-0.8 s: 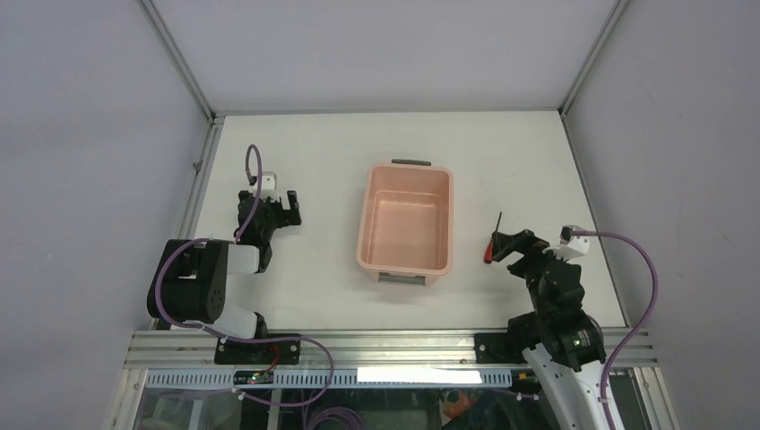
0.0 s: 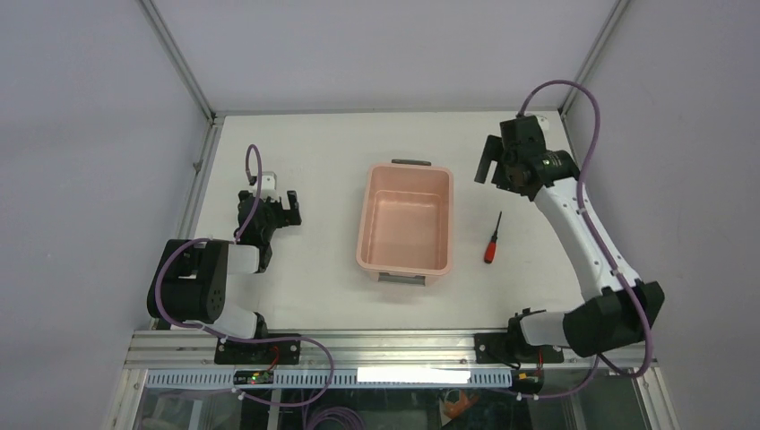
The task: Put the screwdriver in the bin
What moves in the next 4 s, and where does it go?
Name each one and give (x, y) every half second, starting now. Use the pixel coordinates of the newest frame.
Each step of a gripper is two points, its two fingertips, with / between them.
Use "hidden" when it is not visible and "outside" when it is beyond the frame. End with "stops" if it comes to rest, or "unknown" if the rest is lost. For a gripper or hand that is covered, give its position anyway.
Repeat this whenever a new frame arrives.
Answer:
red-handled screwdriver: (493, 241) (493, 241) (486, 226) (474, 200) (432, 215) (410, 243) (407, 245) stops
robot's right gripper: (486, 177)/(523, 186) (480, 241)/(506, 249) (491, 241)/(493, 241) (497, 196)/(500, 197) (409, 213)/(413, 213) (408, 253)/(413, 252) (400, 243)/(420, 242) (406, 206)/(444, 201) (480, 217)/(516, 225)

